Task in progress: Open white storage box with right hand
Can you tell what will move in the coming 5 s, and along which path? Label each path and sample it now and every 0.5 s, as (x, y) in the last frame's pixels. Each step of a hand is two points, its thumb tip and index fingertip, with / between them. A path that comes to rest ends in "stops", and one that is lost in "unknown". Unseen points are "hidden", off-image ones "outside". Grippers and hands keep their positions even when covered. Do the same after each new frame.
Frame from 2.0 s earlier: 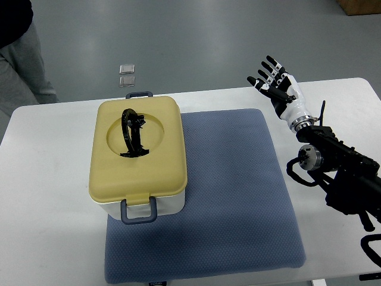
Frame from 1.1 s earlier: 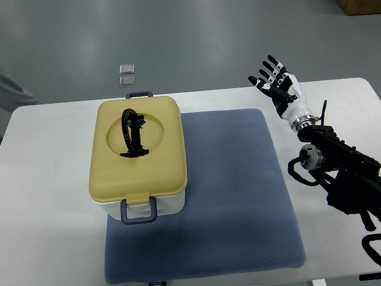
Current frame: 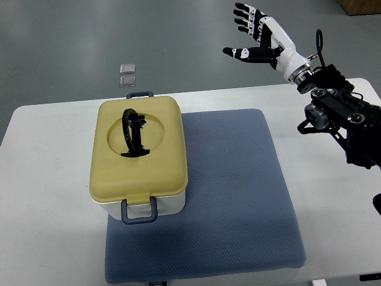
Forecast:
yellow lid with black handle: (138, 149) (138, 149) (138, 149) (138, 149) (138, 149) (138, 149) (138, 149) (139, 148) (143, 137) (161, 117) (194, 100)
white and black robot hand: (224, 51)/(236, 5) (183, 70)/(151, 16) (155, 106)/(92, 78) (152, 125)/(92, 110) (148, 137)/(94, 131) (145, 136)/(105, 137) (142, 133)/(120, 139) (141, 129)/(126, 136) (147, 114)/(132, 121) (172, 92)/(157, 96) (209, 75)/(193, 77)

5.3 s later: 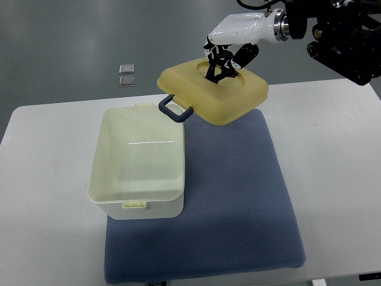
yellow lid with black handle: (213, 90) (240, 97) (249, 112) (249, 129) (241, 142) (235, 153) (233, 159) stops
white and black robot hand: (231, 66)/(215, 66) (260, 76)/(243, 75) (269, 93)/(252, 91) (268, 111)/(251, 109) (256, 124)/(240, 124) (245, 139)/(230, 138) (242, 149)/(215, 141) (241, 142)/(200, 122) (236, 110)/(212, 72) (236, 84)/(237, 37) (242, 87)/(249, 50)

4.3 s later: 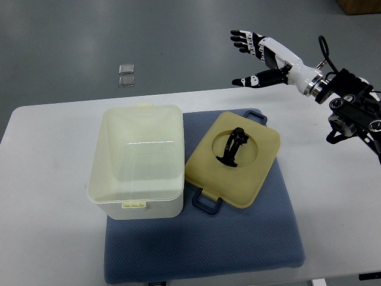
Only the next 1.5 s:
white and black robot hand: (233, 82)/(232, 32) (240, 86)/(244, 45) (246, 89)/(257, 57) (252, 93)/(269, 70)

